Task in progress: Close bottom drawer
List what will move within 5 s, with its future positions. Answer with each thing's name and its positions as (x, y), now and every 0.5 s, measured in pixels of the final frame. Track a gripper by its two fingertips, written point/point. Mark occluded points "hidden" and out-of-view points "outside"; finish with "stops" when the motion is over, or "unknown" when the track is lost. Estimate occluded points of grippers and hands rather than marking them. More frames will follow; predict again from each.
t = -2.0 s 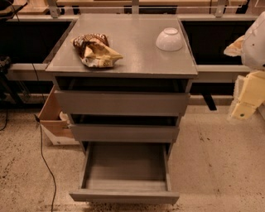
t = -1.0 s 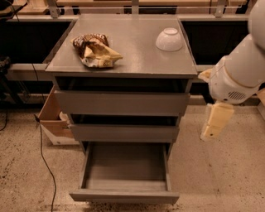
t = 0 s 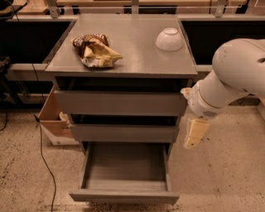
robot gripper with yellow fingers: (181, 91)/(187, 147) (180, 107)/(184, 157) (172, 120)/(176, 165) (170, 134)/(174, 175) (171, 149)/(174, 188) (169, 150)/(171, 189) (166, 151)/(168, 189) (160, 160)/(162, 194) (157, 166)/(159, 200) (154, 169)/(156, 203) (151, 169)/(154, 202)

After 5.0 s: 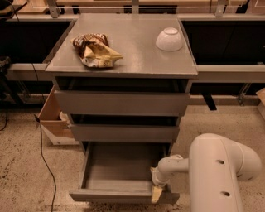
grey drawer: (125, 173) (125, 171) (125, 164) (125, 157) (125, 158) (125, 160) (125, 160) (125, 161) (125, 161) stops
robot gripper with yellow fingers: (151, 169)/(154, 202) (149, 170)/(152, 196) (148, 170)/(150, 186) (148, 169)/(148, 176) (149, 160)/(150, 180) (151, 156)/(153, 184) (152, 166)/(153, 184) (152, 176)/(152, 182) (152, 176)/(152, 181) (152, 176)/(152, 180) (152, 170)/(152, 174)

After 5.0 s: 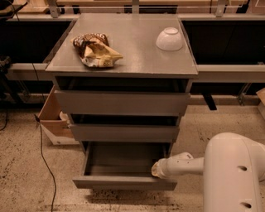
grey drawer: (125, 163) (125, 163) (125, 163) (125, 163) (125, 163) (125, 163) (125, 163) (125, 159) (125, 156) (126, 150) (126, 145)
robot gripper with yellow fingers: (152, 170)/(152, 174) (153, 168)/(153, 172) (154, 176)/(154, 179) (156, 183)/(156, 187) (156, 185)/(156, 188) (155, 186)/(155, 190) (154, 190)/(154, 193) (152, 184)/(153, 187) (149, 176)/(149, 180) (146, 166)/(146, 170) (145, 158)/(145, 161)

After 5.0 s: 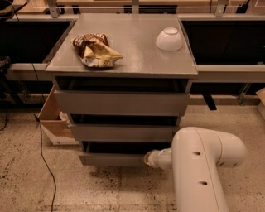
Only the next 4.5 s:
robot gripper with yellow fingers: (145, 158)/(145, 161) (146, 155)/(146, 158) (147, 154)/(147, 157) (148, 154)/(148, 158) (147, 153)/(148, 157) (146, 154)/(146, 157) (146, 159)/(147, 163) (154, 160)/(154, 164) (165, 153)/(165, 157) (173, 147)/(172, 151)

